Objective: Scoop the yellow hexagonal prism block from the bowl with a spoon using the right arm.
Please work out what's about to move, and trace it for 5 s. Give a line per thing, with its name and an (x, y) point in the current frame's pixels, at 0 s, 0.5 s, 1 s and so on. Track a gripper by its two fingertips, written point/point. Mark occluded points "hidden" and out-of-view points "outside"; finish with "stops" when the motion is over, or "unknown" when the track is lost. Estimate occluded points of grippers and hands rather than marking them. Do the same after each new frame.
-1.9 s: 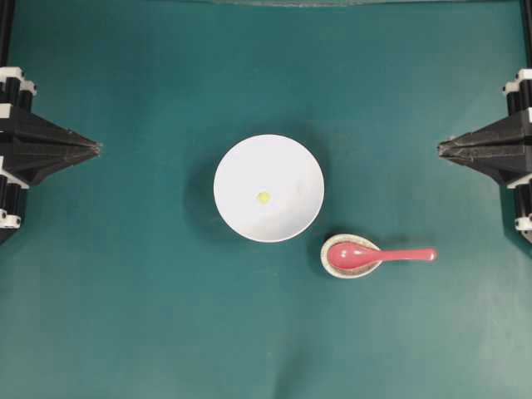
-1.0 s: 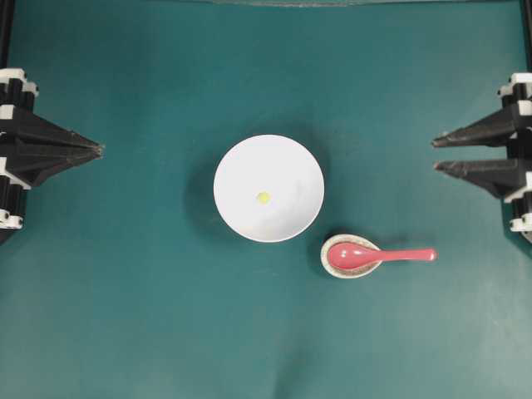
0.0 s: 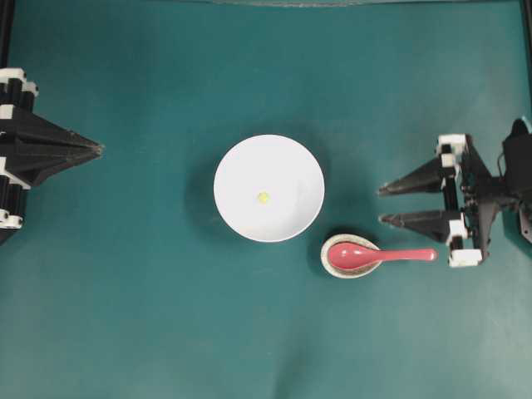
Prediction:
red spoon: (377, 255) (377, 255) (377, 255) (377, 255) (377, 255) (375, 249) (373, 239) (371, 229) (359, 216) (339, 202) (320, 188)
robot's right gripper: (391, 231)/(386, 182) (391, 266)/(388, 221) (395, 277)/(391, 232) (396, 276)/(392, 232) (397, 278)/(393, 234) (396, 274)/(393, 238) (396, 270)/(394, 241) (395, 254)/(393, 223) (379, 236)/(377, 204) (361, 200)/(361, 170) (338, 188)/(338, 159)

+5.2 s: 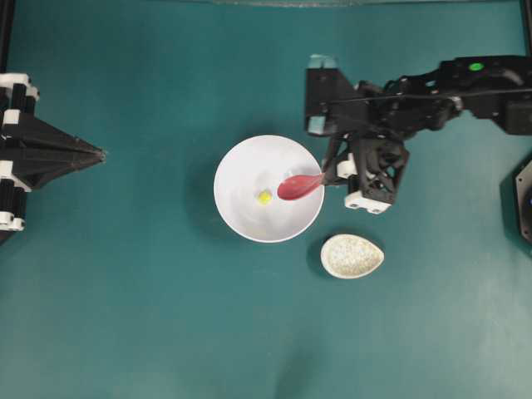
red spoon: (313, 182) (308, 186) (298, 187) (284, 185) (274, 185) (270, 181) (267, 179) (263, 176) (261, 170) (260, 159) (264, 145)
yellow hexagonal block: (263, 198) (263, 198) (257, 196) (248, 192) (238, 189) (234, 185) (231, 183) (228, 179) (225, 173) (223, 161) (225, 146)
robot's right gripper: (327, 189)/(327, 161) (321, 186)/(322, 158) (310, 194)/(310, 166) (295, 193)/(295, 165) (284, 193)/(285, 165) (280, 190)/(281, 162) (274, 188)/(276, 159) (272, 186)/(273, 157) (272, 182)/(273, 152) (274, 172)/(276, 141) (280, 159)/(282, 127)

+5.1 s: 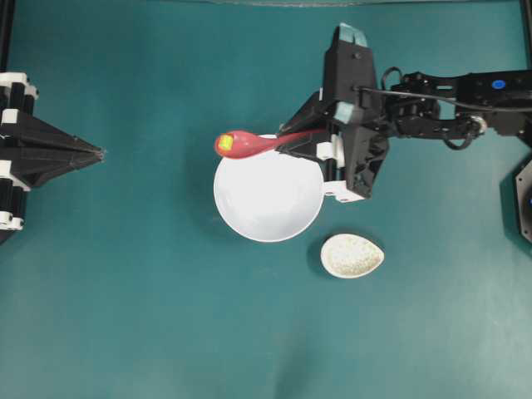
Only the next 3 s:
red spoon: (264, 142) (278, 136) (293, 130) (307, 125) (318, 121) stops
yellow hexagonal block: (225, 143) (236, 135) (252, 129) (267, 123) (280, 119) stops
robot's right gripper: (282, 158)/(285, 125) (297, 152)/(299, 118) (320, 145)/(322, 108) (342, 140)/(344, 102) stops

